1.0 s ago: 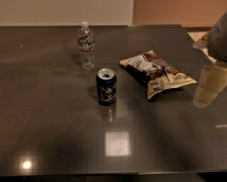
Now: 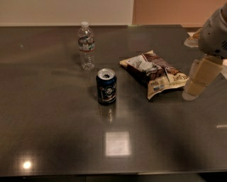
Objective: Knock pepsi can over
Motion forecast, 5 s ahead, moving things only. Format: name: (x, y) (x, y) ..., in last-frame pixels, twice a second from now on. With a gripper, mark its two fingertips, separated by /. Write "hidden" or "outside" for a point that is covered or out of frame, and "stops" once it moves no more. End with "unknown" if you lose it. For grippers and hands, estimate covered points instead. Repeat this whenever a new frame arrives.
blue Pepsi can: (106, 87) (106, 87) (106, 87) (106, 87) (106, 87) (106, 87) (106, 86) (106, 86) (108, 84) (114, 79) (118, 79)
robot gripper: (187, 98)/(185, 43) (168, 94)/(167, 44) (147, 95)/(148, 47) (130, 97)/(132, 52) (116, 99)/(119, 56) (109, 102)/(115, 60) (105, 99)/(111, 64) (101, 92)/(107, 69) (102, 87)/(107, 68) (110, 85)/(111, 65) (115, 86)/(113, 65)

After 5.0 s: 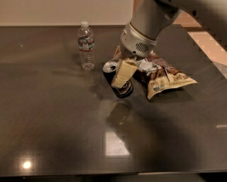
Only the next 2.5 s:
blue Pepsi can: (118, 79) (118, 82) (117, 85) (117, 87) (114, 90) (111, 92)
robot gripper: (115, 86)/(113, 65) (116, 90)/(113, 69) (116, 93)/(111, 72) (117, 95)/(112, 75) (117, 100)/(110, 75) (118, 105)/(108, 75)

